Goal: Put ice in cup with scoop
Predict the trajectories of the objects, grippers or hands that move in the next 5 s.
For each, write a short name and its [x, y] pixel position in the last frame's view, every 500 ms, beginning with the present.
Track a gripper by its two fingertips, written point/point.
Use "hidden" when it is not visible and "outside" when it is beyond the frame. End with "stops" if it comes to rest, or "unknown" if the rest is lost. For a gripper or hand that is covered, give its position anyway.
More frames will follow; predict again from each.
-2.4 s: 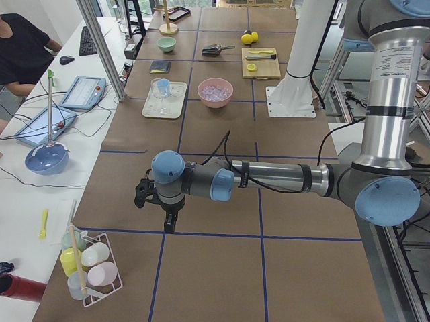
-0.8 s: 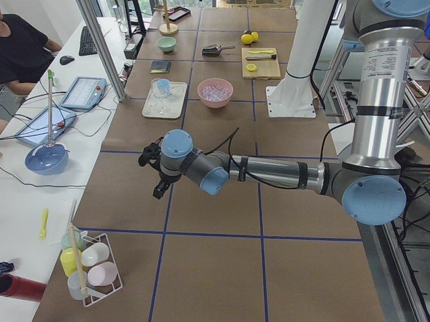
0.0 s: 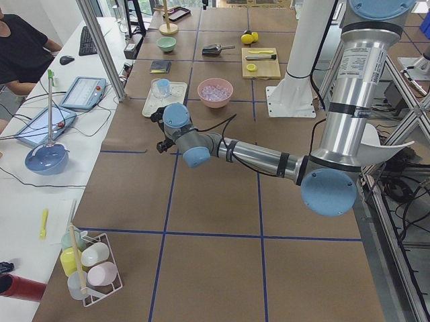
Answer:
metal scoop: [216, 50] [216, 50] [216, 50] [216, 50] [216, 50] [216, 50] [216, 49] [213, 43] [211, 37] [204, 33] [193, 30]
robot's left gripper: [166, 148]/[183, 138] [169, 141]/[186, 132] [170, 140]/[187, 131] [170, 139]/[187, 131] [170, 139]/[187, 131] [170, 139]/[187, 130] [170, 139]/[187, 131] [170, 139]/[187, 130] [171, 138]/[188, 130] [185, 129]/[201, 122] [188, 124]/[204, 118]
robot's right gripper: [205, 10]/[207, 6] [213, 25]/[216, 21] [225, 39]/[227, 34] [228, 46]/[229, 40] [227, 50]/[228, 44] [228, 52]/[229, 46] [229, 52]/[229, 49] [229, 51]/[229, 50] [226, 45]/[226, 44] [220, 39]/[220, 37] [208, 38]/[208, 37]

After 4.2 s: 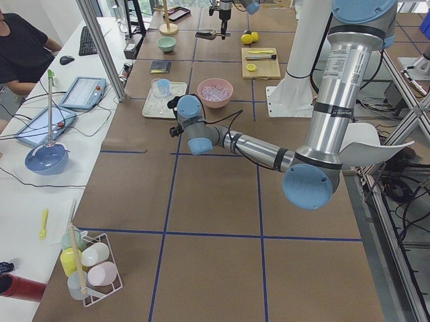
metal scoop: [210, 34] [199, 31] [188, 28] [187, 31] [189, 35] [194, 39] [199, 43] [204, 48] [207, 50] [208, 52] [210, 54]
robot's left gripper: [177, 135]/[194, 127] [187, 126]/[204, 119] [188, 122]/[204, 115] [188, 117]/[204, 109] [190, 114]/[206, 107] [198, 109]/[214, 103] [201, 105]/[217, 103] [205, 107]/[220, 107] [208, 110]/[223, 109] [210, 109]/[225, 108] [210, 108]/[225, 106]
robot's right gripper: [223, 39]/[224, 38] [215, 39]/[215, 38] [202, 35]/[202, 34] [200, 31]/[199, 30] [204, 33]/[203, 32] [211, 38]/[209, 37] [215, 40]/[213, 38] [219, 42]/[216, 40] [218, 43]/[215, 41] [219, 44]/[216, 42] [221, 46]/[218, 45]

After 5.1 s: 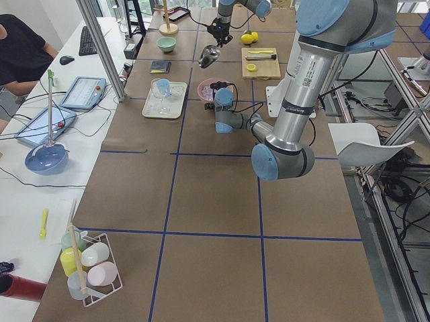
metal scoop: [210, 55] [212, 57] [213, 59] [215, 61] [216, 64] [217, 67] [217, 71] [216, 75] stops
robot's right gripper: [221, 46]/[219, 45] [223, 44]/[220, 42] [219, 39]/[216, 38] [217, 46]/[213, 45] [215, 43]/[212, 43] [217, 44]/[213, 44] [218, 47]/[215, 47] [217, 53]/[213, 53] stops

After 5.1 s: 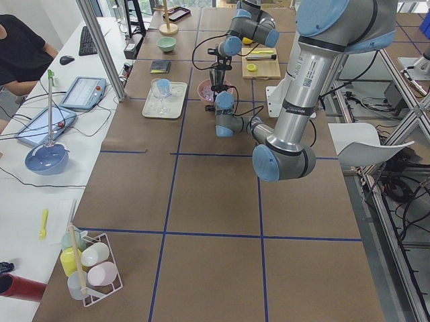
metal scoop: [217, 78] [217, 81] [216, 83] [216, 85] [216, 87] [216, 86] [216, 85] [215, 83] [214, 80] [214, 77] [213, 74]
robot's right gripper: [217, 53]/[214, 53] [217, 56]/[213, 56] [217, 59]/[213, 59] [216, 62]/[213, 62] [216, 66]/[213, 66] [215, 70]/[212, 70] [213, 71]/[210, 71] [213, 71]/[210, 71] [213, 74]/[209, 74] [212, 72]/[209, 72] [213, 70]/[210, 70]

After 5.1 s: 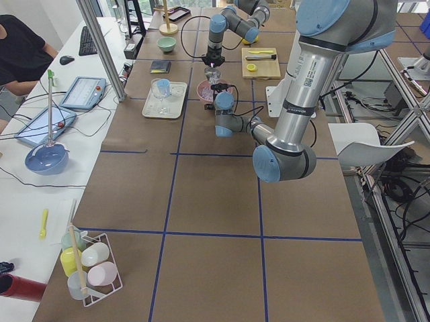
metal scoop: [213, 73] [206, 64] [200, 56] [193, 49] [186, 52] [179, 55] [175, 60] [172, 64] [170, 67] stops
robot's left gripper: [210, 108]/[225, 107] [210, 107]/[225, 106] [207, 108]/[222, 107] [191, 117]/[207, 115] [179, 124]/[195, 119] [176, 129]/[192, 122] [171, 136]/[186, 128] [168, 143]/[184, 135] stops
robot's right gripper: [213, 69]/[210, 69] [209, 62]/[205, 62] [204, 51]/[200, 50] [201, 44]/[198, 43] [201, 45]/[198, 44] [194, 50]/[192, 49] [188, 54]/[186, 52] [186, 55]/[184, 53] [187, 56]/[184, 55] [185, 55]/[182, 53] [182, 53]/[180, 52]

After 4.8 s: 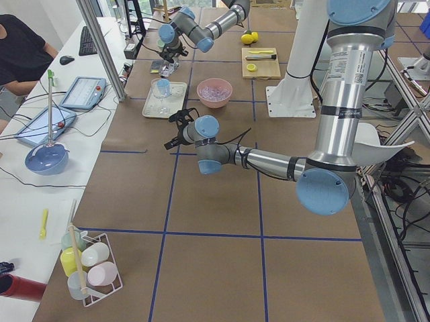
metal scoop: [168, 68] [168, 68] [168, 67] [168, 66] [168, 65] [168, 63] [169, 61] [170, 59] [172, 49] [174, 35] [176, 21]
robot's left gripper: [168, 145]/[183, 137] [167, 145]/[182, 137] [167, 146]/[183, 138] [167, 147]/[183, 138] [167, 147]/[183, 138] [167, 147]/[183, 138] [167, 147]/[183, 138] [168, 147]/[183, 139] [168, 149]/[184, 140] [170, 155]/[185, 146] [171, 155]/[186, 146]
robot's right gripper: [183, 54]/[180, 52] [181, 52]/[178, 51] [180, 49]/[177, 48] [178, 45]/[175, 44] [178, 44]/[175, 43] [177, 42]/[174, 40] [177, 38]/[174, 37] [178, 36]/[175, 35] [185, 33]/[181, 32] [191, 26]/[189, 24] [195, 18]/[193, 17]

